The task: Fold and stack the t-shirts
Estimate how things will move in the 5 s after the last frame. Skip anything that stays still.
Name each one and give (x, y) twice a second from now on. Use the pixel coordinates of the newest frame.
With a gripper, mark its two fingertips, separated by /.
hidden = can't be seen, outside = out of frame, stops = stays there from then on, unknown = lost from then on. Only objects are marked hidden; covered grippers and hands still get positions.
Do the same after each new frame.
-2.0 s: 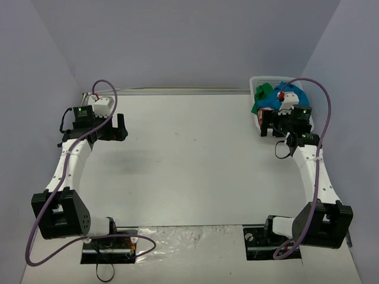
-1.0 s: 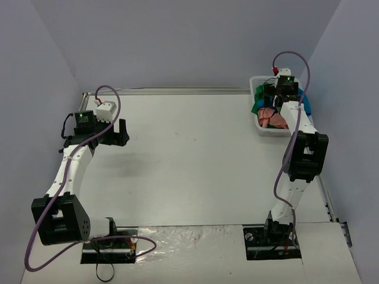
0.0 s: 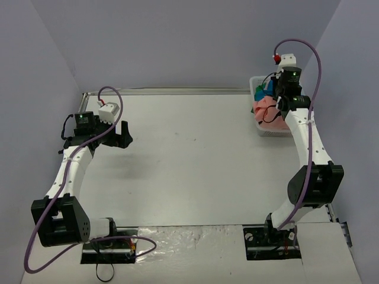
teal t-shirt: (283, 95) (285, 98) (287, 99) (288, 98) (287, 99) (286, 99) (286, 98) (287, 97) (290, 96) (272, 93) (239, 112)
robot's right gripper: (281, 91)/(282, 91) (289, 97)/(289, 97) (288, 103)/(290, 103) (288, 102)/(289, 102) (289, 99)/(290, 99) (287, 101)/(290, 101) (290, 100)/(290, 100) (293, 95)/(293, 95) (297, 83)/(297, 83) (278, 66)/(278, 66) (230, 104)/(245, 91)

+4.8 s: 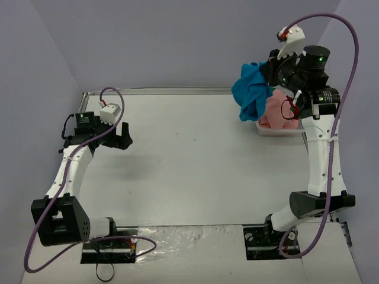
teal t-shirt: (253, 90) (222, 138) (209, 158) (209, 158) (211, 157) (215, 155) (220, 154) (222, 153) (199, 134) (179, 119) (207, 141)
robot's left gripper: (114, 138)/(132, 141) (113, 137)/(131, 140) (123, 138)/(140, 144) (124, 140)/(141, 146) (134, 140)/(147, 147) (157, 134)/(169, 145) (177, 146)/(188, 159) (192, 150)/(192, 150) (161, 104)/(161, 104) (151, 115)/(163, 131) (152, 144)/(161, 162)
robot's right gripper: (260, 68)/(260, 68) (228, 125)/(241, 113) (217, 164)/(224, 154) (211, 171)/(213, 166) (212, 151)/(212, 151) (238, 137)/(238, 137) (248, 134)/(248, 134) (250, 134)/(250, 134) (253, 116)/(253, 116) (251, 117)/(251, 117) (246, 135)/(258, 125)

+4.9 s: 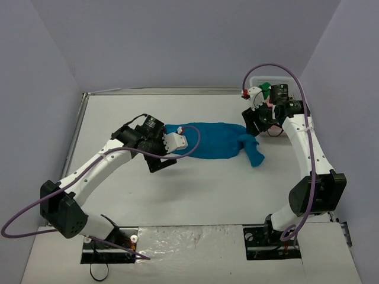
robot's left gripper: (154, 147)/(162, 166) (136, 133)/(150, 147) (140, 137)/(154, 147) (140, 140)/(149, 146) (141, 142)/(149, 147) (141, 146)/(149, 152) (141, 146)/(149, 152) (141, 147)/(149, 152) (141, 148)/(150, 153) (142, 141)/(154, 149) (159, 144)/(167, 153)
robot's right gripper: (247, 132)/(256, 126) (246, 128)/(253, 123) (227, 131)/(233, 127) (223, 135)/(228, 131) (220, 137)/(225, 133) (222, 137)/(225, 134) (224, 138)/(224, 138) (226, 132)/(226, 132) (231, 127)/(231, 127) stops

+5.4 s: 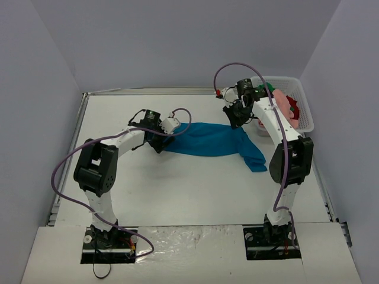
teal t-shirt: (210, 141) (211, 141) (209, 141) (205, 141) (203, 141) (201, 141) (191, 143) (185, 143) (183, 142) (181, 138) (179, 130)
robot's left gripper: (155, 139)/(163, 148) (165, 151)/(165, 152) (159, 140)/(159, 140) (153, 135)/(153, 135) (151, 137)/(151, 137) (148, 138)/(148, 138) (139, 120)/(139, 120) (139, 129)/(139, 129) (139, 130)/(139, 130) (126, 114)/(126, 114) (113, 104)/(113, 104)
robot's right gripper: (233, 128)/(233, 128) (232, 131)/(232, 131) (231, 134)/(240, 127) (247, 153)/(255, 145) (250, 162)/(257, 156) (252, 156)/(252, 156) (250, 146)/(255, 140) (239, 161)/(245, 155) (238, 161)/(238, 161) (247, 118)/(247, 118) (250, 114)/(250, 114)

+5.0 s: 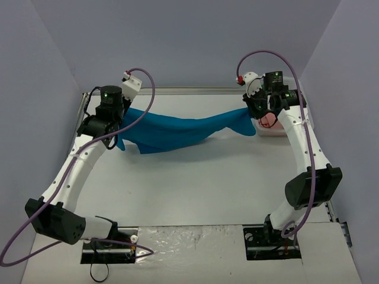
teal t-shirt: (179, 130) (178, 129) (180, 134) (184, 142) (184, 149) (184, 151) (184, 151) (184, 151) (184, 150) (186, 143) (192, 129)
robot's left gripper: (112, 103)/(112, 103) (105, 98)/(105, 98) (107, 103)/(107, 103) (112, 108)/(112, 108) (131, 130)/(135, 133) (141, 121)/(145, 124) (159, 165)/(159, 167) (167, 179)/(167, 182) (168, 178)/(168, 178) (142, 122)/(142, 122) (125, 112)/(125, 112)
robot's right gripper: (250, 114)/(250, 114) (255, 111)/(255, 111) (260, 121)/(260, 121) (264, 125)/(264, 125) (248, 129)/(248, 129) (246, 128)/(246, 128) (246, 129)/(246, 129) (246, 130)/(246, 130) (246, 132)/(246, 132) (250, 126)/(250, 126) (256, 111)/(256, 111)

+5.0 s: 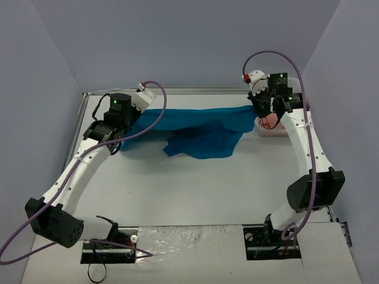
teal t-shirt: (192, 129) (190, 134) (190, 130) (192, 122) (193, 123) (192, 147) (191, 165) (191, 165) (191, 165) (191, 165) (191, 171)
robot's left gripper: (126, 112)/(126, 112) (120, 112)/(120, 112) (113, 116)/(113, 116) (126, 116)/(126, 116) (112, 90)/(112, 90) (126, 159)/(133, 175) (133, 152)/(141, 164) (124, 139)/(134, 144) (117, 136)/(127, 140) (116, 141)/(127, 145) (116, 138)/(126, 142)
robot's right gripper: (256, 111)/(256, 111) (262, 117)/(262, 117) (267, 127)/(267, 127) (258, 119)/(258, 119) (268, 96)/(268, 96) (255, 160)/(267, 147) (243, 138)/(252, 129) (224, 114)/(232, 108) (206, 122)/(215, 116) (210, 125)/(210, 125) (205, 148)/(206, 146)

